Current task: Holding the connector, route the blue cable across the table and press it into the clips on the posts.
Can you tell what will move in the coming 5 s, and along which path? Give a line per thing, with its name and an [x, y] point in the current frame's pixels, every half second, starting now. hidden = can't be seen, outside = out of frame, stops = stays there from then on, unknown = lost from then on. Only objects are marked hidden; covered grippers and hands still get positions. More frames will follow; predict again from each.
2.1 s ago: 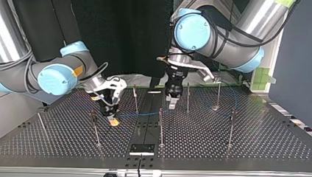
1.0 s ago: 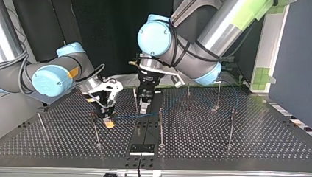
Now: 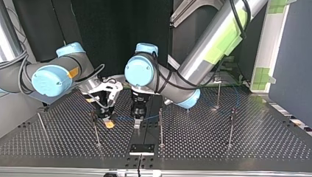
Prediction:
blue cable with connector: [189, 103] [189, 103] [190, 101] [190, 98] [190, 95] [190, 92] [190, 91] [190, 91] [190, 91] [189, 92] [188, 94]
robot's left gripper: [136, 123] [139, 124] [144, 120] [145, 108] [146, 101] [146, 89] [148, 81] [147, 81] [145, 88] [146, 93] [145, 100]
robot's right gripper: [112, 120] [112, 120] [113, 119] [116, 112] [118, 98] [116, 92] [116, 87] [118, 82] [117, 83] [114, 85] [112, 88]

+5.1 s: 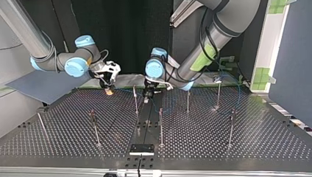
robot's left gripper: [146, 102] [147, 100] [145, 95] [136, 85] [129, 79] [121, 77] [121, 82] [120, 91] stops
robot's right gripper: [111, 89] [110, 92] [106, 94] [106, 92] [104, 92] [101, 93] stops

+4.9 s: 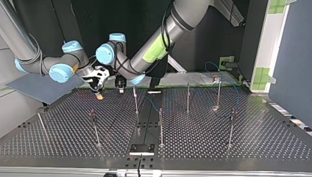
blue cable with connector: [184, 94] [179, 96] [171, 99] [169, 100] stops
robot's left gripper: [121, 92] [117, 97] [112, 105] [112, 110] [108, 117] [107, 123] [110, 125] [112, 119] [111, 111] [95, 98] [106, 109]
robot's right gripper: [102, 94] [94, 101] [82, 105] [77, 110] [75, 114] [74, 115] [74, 118] [74, 118] [75, 117] [77, 117] [79, 117]

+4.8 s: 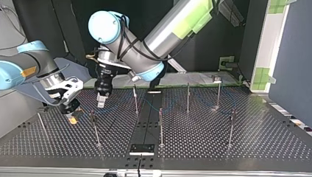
robot's left gripper: [99, 102] [117, 114] [127, 112] [133, 106] [130, 95] [132, 82] [137, 70] [148, 62] [159, 55] [169, 45] [176, 36]
robot's right gripper: [77, 117] [81, 116] [83, 116] [83, 116] [84, 115] [85, 115] [85, 115] [85, 115] [85, 115] [84, 115] [81, 116]

